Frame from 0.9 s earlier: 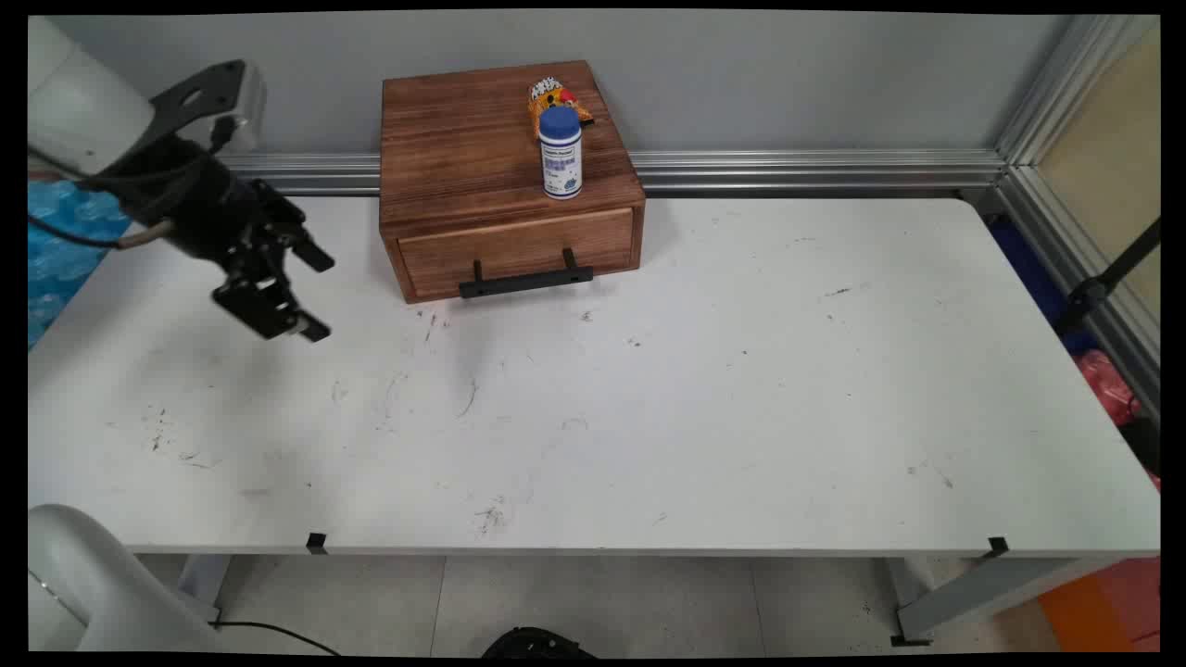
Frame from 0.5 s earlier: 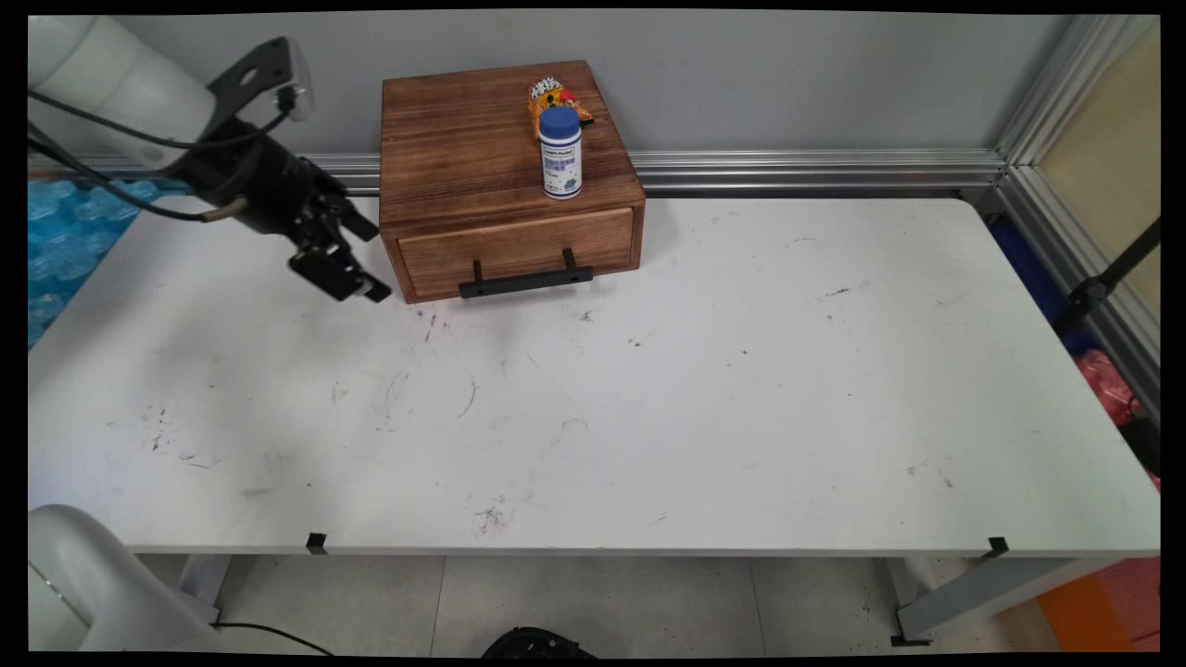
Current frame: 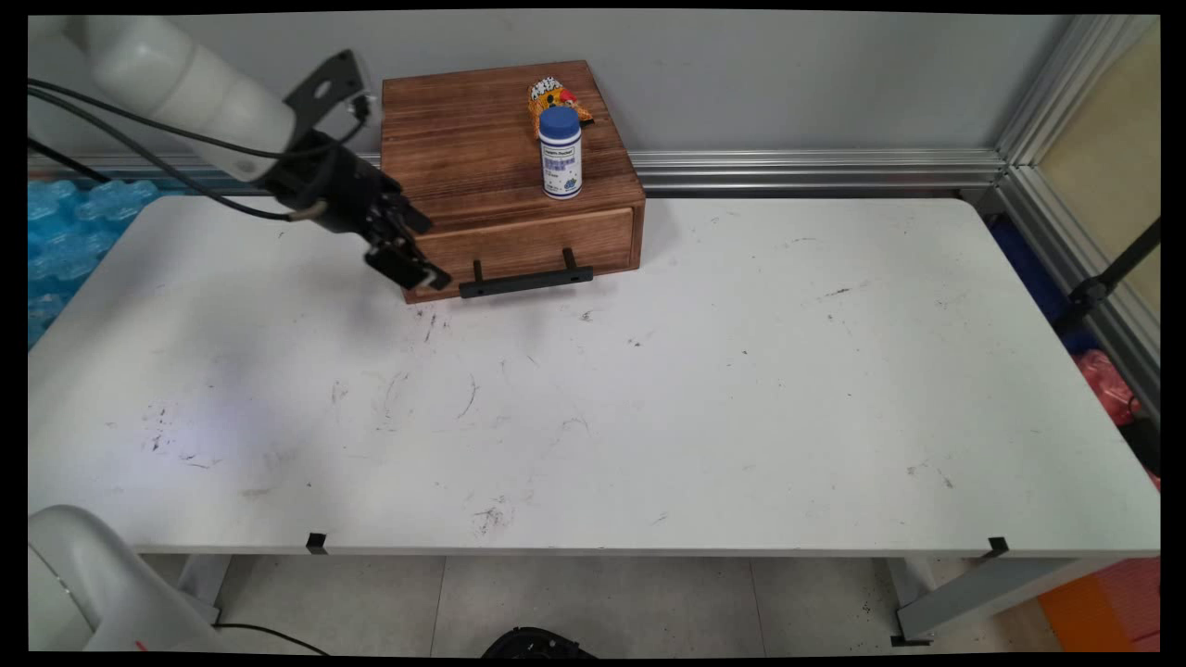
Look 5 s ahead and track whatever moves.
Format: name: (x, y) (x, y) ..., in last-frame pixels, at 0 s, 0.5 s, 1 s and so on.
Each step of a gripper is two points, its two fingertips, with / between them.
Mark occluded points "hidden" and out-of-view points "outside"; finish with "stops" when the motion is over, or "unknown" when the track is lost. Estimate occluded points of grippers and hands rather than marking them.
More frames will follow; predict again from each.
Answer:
wooden drawer with black handle: (508, 189) (508, 189) (508, 189) (508, 189) (508, 189) (509, 192) (511, 201) (514, 216) (518, 234) (523, 252) (525, 263)
black robot gripper: (428, 226)/(445, 283) (478, 238)/(493, 292) (498, 252)/(514, 305) (515, 266)/(533, 318) (522, 274)/(541, 329) (521, 282)/(541, 339) (522, 299)/(542, 359) (526, 321)/(547, 384) (533, 344)/(556, 410) (541, 368)/(564, 436) (549, 384)/(574, 453)

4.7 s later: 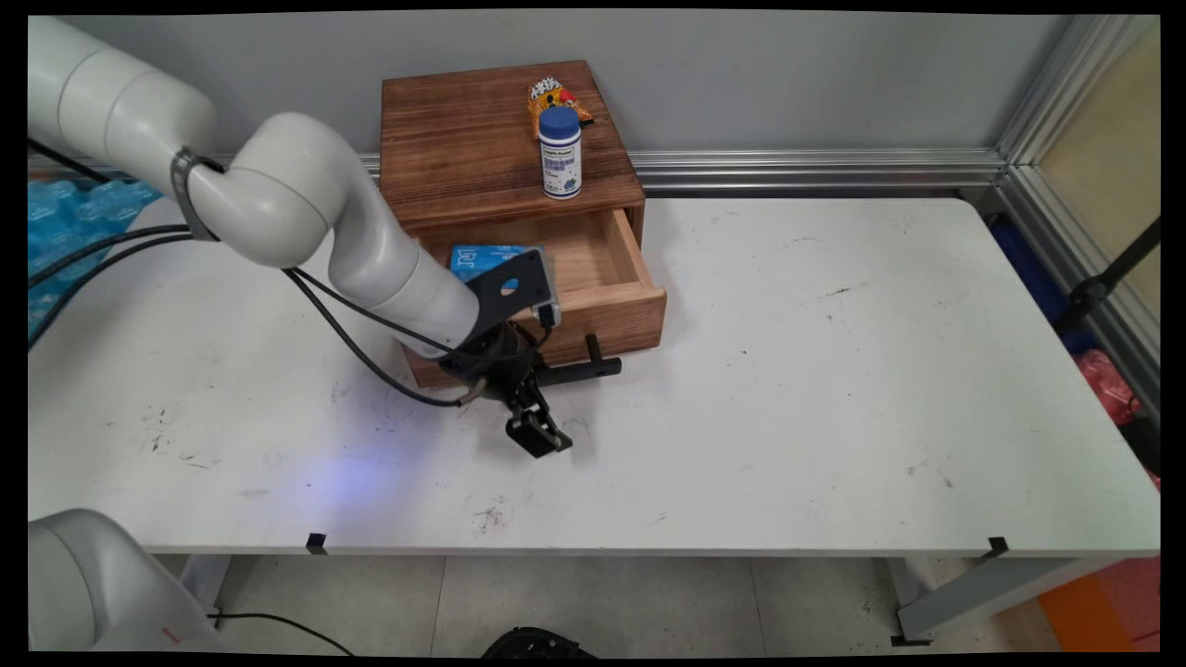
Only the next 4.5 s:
wooden drawer with black handle: (524, 258) (526, 266) (527, 274) (529, 282) (531, 288) (532, 294) (534, 304) (535, 316) (537, 326) (539, 335)
flat blue medicine box: (495, 267) (497, 274) (499, 282) (501, 289) (502, 295) (502, 302) (504, 309) (506, 322) (507, 332) (508, 341)
black robot gripper: (543, 376)/(567, 445) (551, 387)/(577, 456) (560, 398)/(587, 468) (568, 408)/(596, 478) (574, 414)/(602, 486) (578, 422)/(606, 496) (578, 435)/(606, 510) (578, 453)/(606, 530) (581, 467)/(609, 547) (584, 480)/(612, 563)

